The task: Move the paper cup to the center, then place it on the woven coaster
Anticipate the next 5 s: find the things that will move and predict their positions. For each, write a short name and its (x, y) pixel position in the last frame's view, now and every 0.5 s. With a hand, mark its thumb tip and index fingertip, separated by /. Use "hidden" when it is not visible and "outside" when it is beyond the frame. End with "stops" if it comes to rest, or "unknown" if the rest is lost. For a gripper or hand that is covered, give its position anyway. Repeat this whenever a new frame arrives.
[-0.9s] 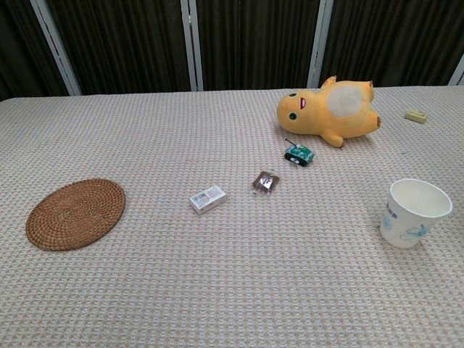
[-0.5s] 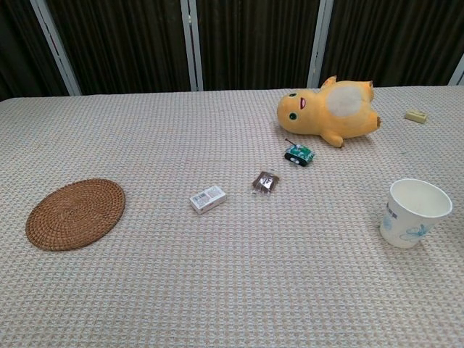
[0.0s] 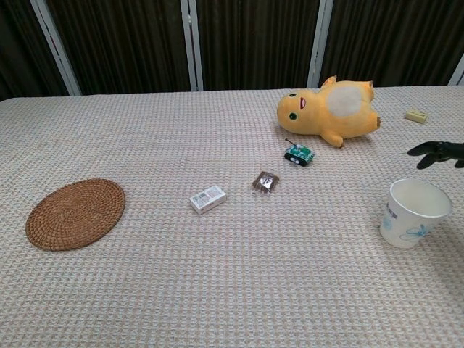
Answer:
white paper cup: (413, 212) (408, 213) (340, 188) (259, 203) (255, 212) (255, 212) (255, 212) (255, 212) (256, 194) (157, 138) (67, 165)
left robot hand: outside outside outside outside outside outside (194, 223)/(268, 149) (241, 233)/(293, 184) (246, 208)/(276, 170) (148, 149)/(175, 113) (54, 177)/(83, 141)
right robot hand: (463, 225)/(407, 153) (414, 225)/(381, 182) (345, 201)/(314, 157) (268, 213)/(237, 164) (280, 220)/(232, 137) outside outside outside outside outside outside

